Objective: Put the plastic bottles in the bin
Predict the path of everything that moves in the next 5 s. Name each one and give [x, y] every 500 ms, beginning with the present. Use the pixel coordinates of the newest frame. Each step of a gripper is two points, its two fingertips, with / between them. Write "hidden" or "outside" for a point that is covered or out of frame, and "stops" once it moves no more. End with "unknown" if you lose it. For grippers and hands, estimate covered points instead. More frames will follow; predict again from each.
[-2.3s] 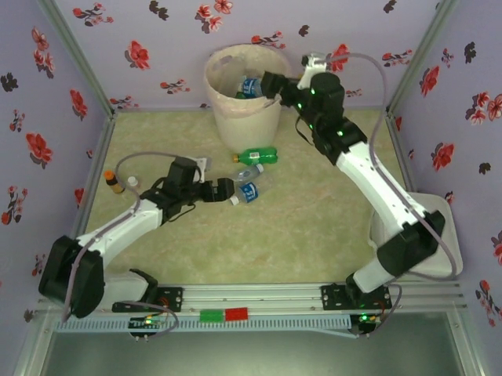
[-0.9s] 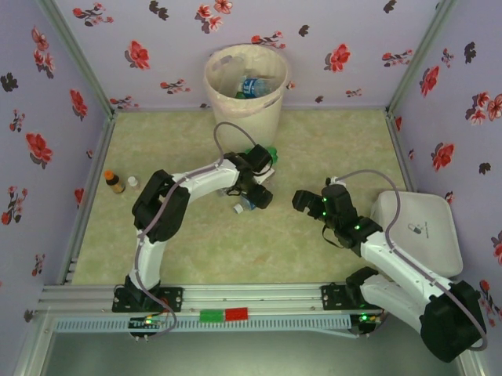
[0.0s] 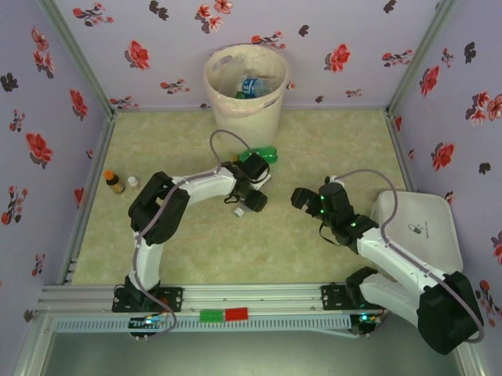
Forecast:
clear bottle with blue label: [254, 197] [247, 136] [241, 78] [241, 52] [249, 67] [245, 76] [244, 79] stops
robot's left gripper: [247, 195]/[259, 203] [245, 160]/[260, 167] [227, 75]/[245, 79] [235, 54]/[251, 57] [240, 66]/[261, 70] [228, 63]/[256, 66] [199, 115]/[226, 116] [192, 158]/[216, 153] [217, 166]/[240, 167] [222, 178]/[243, 186] [227, 184]/[243, 191]
robot's right gripper: [298, 190]/[322, 200] [295, 188]/[317, 199] [293, 186]/[314, 197] [297, 183]/[317, 195] [298, 186]/[318, 197] [296, 186]/[316, 198] [271, 180]/[291, 193] [246, 175]/[265, 188] [263, 163]/[285, 175] [271, 170]/[295, 180] [275, 169]/[298, 180]

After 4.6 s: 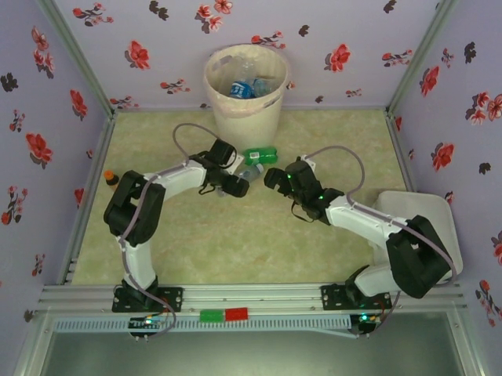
clear bottle with white cap: [240, 180] [241, 181] [241, 181] [243, 162] [247, 128] [256, 76] [262, 48] [263, 55] [264, 61] [259, 61] [255, 61]
robot's left gripper: [223, 179]/[243, 188] [228, 184]/[242, 191] [231, 186]/[242, 192] [234, 166]/[245, 169] [238, 148]/[249, 151] [246, 77]/[259, 80] [259, 70]/[270, 70] [257, 75]/[267, 74] [248, 75]/[274, 73] [226, 72]/[255, 70] [194, 142]/[222, 139]
robot's right gripper: [272, 171]/[295, 182] [277, 170]/[300, 181] [285, 170]/[309, 181] [293, 179]/[317, 191] [293, 179]/[317, 189] [294, 180]/[318, 189] [296, 179]/[320, 188] [300, 179]/[325, 189] [299, 178]/[324, 186] [276, 171]/[302, 170] [259, 155]/[283, 149]

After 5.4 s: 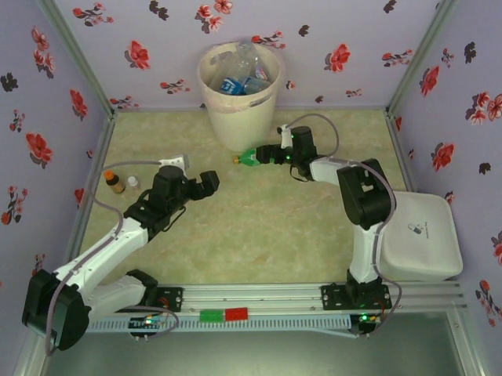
green plastic bottle: [256, 156] [256, 157] [253, 160] [246, 170] [241, 170] [237, 169] [244, 159] [256, 92] [254, 85] [252, 77] [250, 77]
robot's left gripper: [187, 179]/[211, 172] [188, 175]/[212, 167] [184, 173]/[207, 164] [178, 172]/[201, 162] [173, 172]/[196, 161] [164, 177]/[187, 166] [157, 181]/[179, 168] [164, 176]/[184, 163] [161, 179]/[181, 167] [159, 185]/[180, 173] [158, 190]/[180, 178]
robot's right gripper: [258, 148]/[278, 145] [253, 140]/[273, 139] [255, 153]/[273, 152] [247, 177]/[267, 171] [240, 181]/[258, 166] [239, 182]/[249, 171] [245, 175]/[257, 166] [251, 112]/[269, 106] [255, 75]/[272, 75] [239, 70]/[265, 70] [240, 68]/[270, 65]

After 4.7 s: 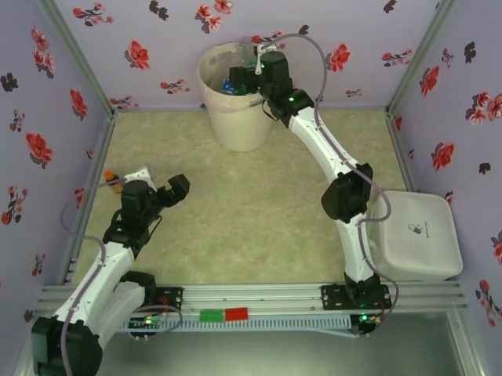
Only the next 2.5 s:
robot's left gripper: [159, 187]/[180, 175] [156, 190]/[178, 178] [142, 182]/[167, 170] [130, 181]/[158, 172] [131, 173]/[160, 168] [131, 178]/[159, 173]
robot's right gripper: [236, 65]/[265, 65] [253, 81]/[284, 76] [302, 149]/[333, 144] [338, 174]/[367, 176] [342, 170]/[369, 176] [344, 169]/[371, 176]

